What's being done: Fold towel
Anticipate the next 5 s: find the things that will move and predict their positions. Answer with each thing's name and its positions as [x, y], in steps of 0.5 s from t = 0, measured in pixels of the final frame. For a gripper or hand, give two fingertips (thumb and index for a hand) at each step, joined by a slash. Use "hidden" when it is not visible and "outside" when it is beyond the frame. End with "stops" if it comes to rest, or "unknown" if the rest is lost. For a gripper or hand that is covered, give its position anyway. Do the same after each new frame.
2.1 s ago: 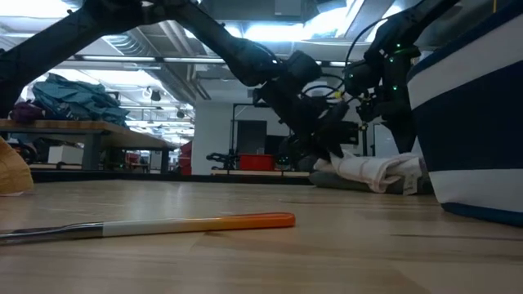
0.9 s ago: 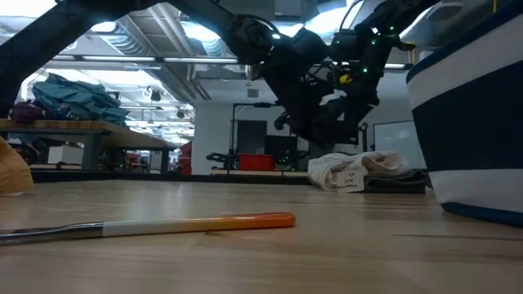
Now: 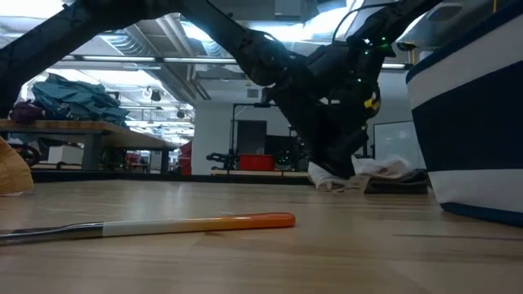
robot's left gripper: [348, 179]/[355, 181] [358, 174]/[364, 175] [339, 113]/[345, 114] [346, 101]/[352, 101] [325, 64]/[328, 62] [258, 73]/[262, 69] [163, 66]/[168, 61] [134, 43]/[138, 37] outside [90, 13]/[92, 9] [33, 81]/[33, 71]
robot's right gripper: [341, 139]/[344, 140] [344, 136]/[347, 137] [378, 116]/[380, 118] [340, 127]/[344, 129] [320, 97]/[322, 104] [282, 72]/[283, 81] [272, 90]/[273, 98] [276, 99]/[275, 106] [288, 105]/[287, 112] [292, 106]/[291, 114] [260, 89]/[263, 98]

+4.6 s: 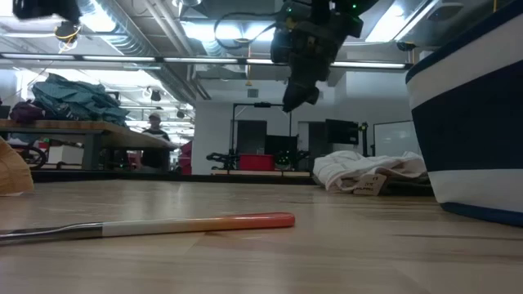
yellow towel: [12, 170] [12, 170] [19, 169] [30, 167] [40, 165] [63, 144] [82, 122] [96, 118] [105, 123] stops
robot's left gripper: [84, 26]/[86, 21] [28, 93]/[28, 83] [10, 133]/[9, 122] outside [38, 172]/[38, 172] [128, 108]/[128, 108] [157, 37]/[157, 37] outside outside outside outside
robot's right gripper: [286, 103]/[286, 111] [259, 88]/[262, 97] [255, 60]/[256, 75] [268, 27]/[265, 47] [257, 10]/[255, 32] outside/[246, 23] [248, 0]/[246, 23] [248, 0]/[246, 23] outside/[223, 0] outside outside

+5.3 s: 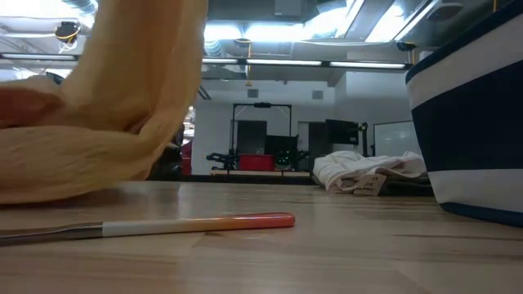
yellow towel: [103, 116] [102, 114] [101, 112] [120, 108] [201, 109] [228, 111] [240, 114] [245, 114] [245, 114] [233, 111] [209, 102]
fork with white handle: hidden hidden hidden [112, 179] [154, 185] [148, 189] [146, 189] [146, 189] [146, 189] [143, 188] [143, 179]
robot's left gripper: outside outside outside outside outside outside [231, 8]/outside [242, 28]/[244, 19] [252, 56]/[254, 53] [230, 43]/[230, 42] outside

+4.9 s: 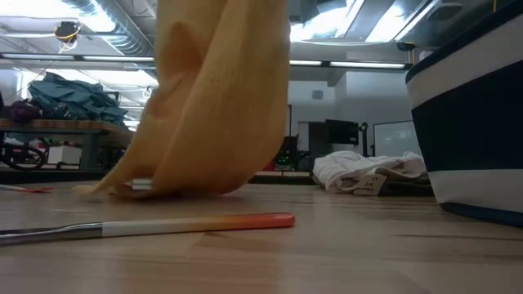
yellow towel: [212, 103] [196, 98] [217, 99] [194, 98] [186, 95] [178, 93] [200, 90] [191, 94] [190, 95] [219, 94] [204, 93]
fork with white handle: [140, 184] [154, 161] [208, 194] [207, 193] [197, 192] [188, 191] stops

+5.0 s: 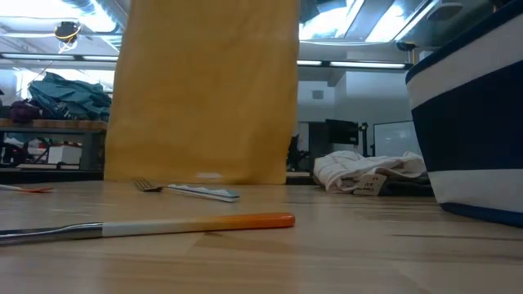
yellow towel: [204, 93] [204, 95] [202, 99] [198, 104] [194, 108] [197, 117] [199, 127] [194, 130] [184, 138] [175, 151] [175, 156]
robot's left gripper: outside outside outside outside outside [124, 24]/[124, 24] [124, 63]/[124, 63] [120, 71]/[120, 71] [87, 100]/[87, 100] [76, 119]/[76, 119] [94, 130]/[94, 130]
robot's right gripper: outside outside outside outside [282, 8]/[282, 8] [278, 54]/[278, 54] [283, 76]/[284, 76] [289, 78]/[289, 78] [301, 102]/[301, 102] [321, 134]/[321, 134] [308, 147]/[308, 147]

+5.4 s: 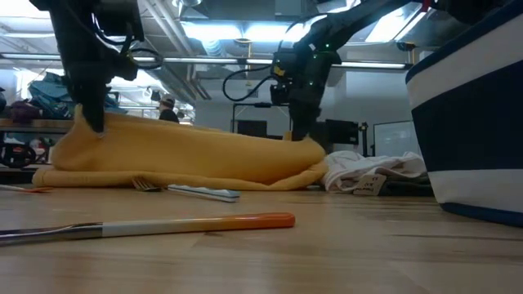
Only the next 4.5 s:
yellow towel: [177, 159] [180, 173] [180, 174] [180, 174] [180, 176] [174, 177] [160, 177] [149, 177] stops
fork with white handle: [188, 191] [188, 191] [188, 191] [188, 191] [188, 191] [196, 192] [215, 195] [230, 197] stops
hand on the left: outside outside outside outside outside [196, 168]/[193, 172] [222, 169]/[218, 174] [247, 170]/[243, 175] [268, 168]/[264, 174] [285, 167]/[280, 174]
hand on the right: outside outside outside outside outside [219, 165]/[221, 171] outside outside outside [382, 162]/[387, 169]
robot's left gripper: [97, 131]/[97, 131] [99, 130]/[103, 133] [119, 139]/[122, 141] [118, 142]/[121, 144] [94, 164]/[98, 166] [66, 187]/[67, 187] [59, 177]/[59, 175] [107, 138]/[107, 135] [157, 153]/[157, 153] [105, 175]/[105, 175]
robot's right gripper: [295, 147]/[295, 147] [300, 169]/[301, 168] [296, 167]/[297, 166] [284, 134]/[286, 135] [285, 157]/[288, 157] [281, 185]/[284, 184] [277, 188]/[281, 186] [261, 179]/[266, 180] [225, 142]/[231, 145] [235, 153]/[243, 154]

